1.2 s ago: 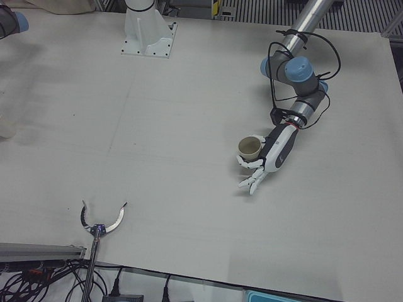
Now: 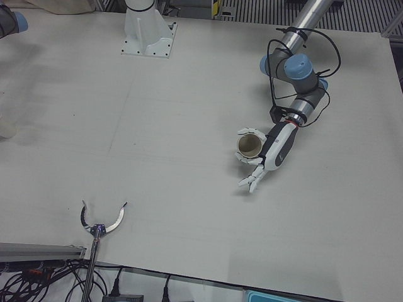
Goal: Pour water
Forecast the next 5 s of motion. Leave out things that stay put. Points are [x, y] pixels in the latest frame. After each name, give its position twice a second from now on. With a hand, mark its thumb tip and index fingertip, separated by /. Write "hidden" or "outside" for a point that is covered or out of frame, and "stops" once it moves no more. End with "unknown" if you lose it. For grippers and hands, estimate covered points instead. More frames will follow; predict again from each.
beige cup with brownish interior: [250, 147] [250, 145] [250, 144] [253, 143] [256, 143] [258, 142] [259, 142] [258, 142] [257, 141] [247, 139] [196, 130]
right robot hand: [238, 133]/[236, 153] [238, 133]/[235, 152] [238, 133]/[235, 152] [240, 132]/[237, 151] [243, 132]/[240, 151] [245, 132]/[242, 151] [246, 132]/[243, 151] [246, 132]/[242, 151] [245, 131]/[242, 150] [236, 129]/[232, 149] [190, 118]/[184, 143]

